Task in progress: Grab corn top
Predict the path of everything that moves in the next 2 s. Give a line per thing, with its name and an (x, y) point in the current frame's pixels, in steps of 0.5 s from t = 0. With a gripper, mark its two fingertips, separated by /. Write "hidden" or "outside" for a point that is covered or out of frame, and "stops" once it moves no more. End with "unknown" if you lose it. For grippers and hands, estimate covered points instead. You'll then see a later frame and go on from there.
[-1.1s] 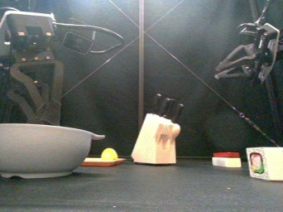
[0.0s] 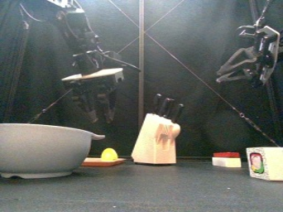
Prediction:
left gripper: (94, 122)/(109, 123) (104, 141)/(120, 142) (103, 152)/(120, 153) (98, 157)/(115, 158) (97, 159)/(113, 160)

